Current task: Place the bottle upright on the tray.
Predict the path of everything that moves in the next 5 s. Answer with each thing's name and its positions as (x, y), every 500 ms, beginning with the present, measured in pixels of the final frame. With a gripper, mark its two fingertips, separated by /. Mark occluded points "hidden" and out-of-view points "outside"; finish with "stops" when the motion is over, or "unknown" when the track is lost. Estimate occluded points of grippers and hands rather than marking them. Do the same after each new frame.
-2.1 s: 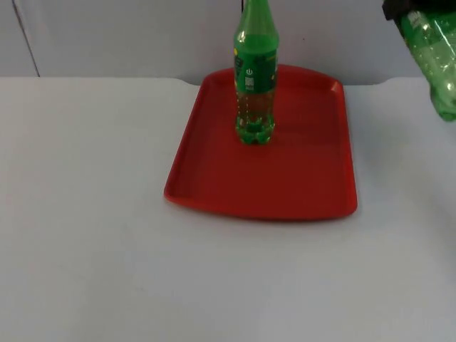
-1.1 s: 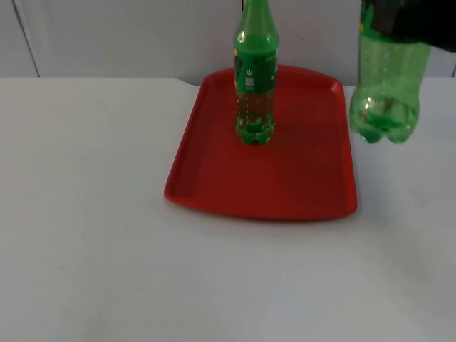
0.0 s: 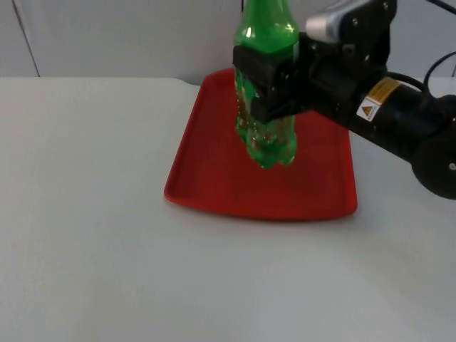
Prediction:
green plastic soda bottle: (268, 68) (261, 71) (253, 75) (243, 100) (244, 105) (259, 105) (261, 106) stops
robot's right gripper: (244, 54)/(271, 41) (231, 56)/(256, 46) (231, 63)/(256, 50) (219, 99)/(242, 84) (221, 105)/(244, 88) (215, 116)/(251, 88) (237, 141)/(276, 115) (244, 158)/(281, 132) (258, 154)/(298, 129) (285, 152)/(328, 131) (328, 154)/(376, 136)

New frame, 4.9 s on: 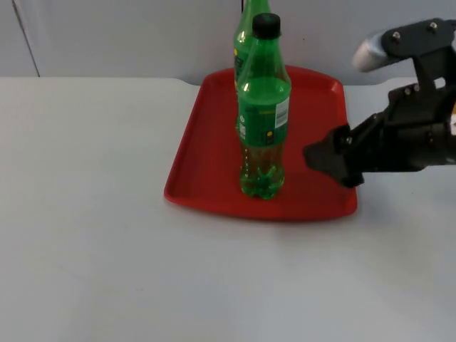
robot's right gripper: (320, 151)/(367, 131) (375, 184)/(431, 171) (399, 194)/(452, 176) (440, 159)/outside outside outside stops

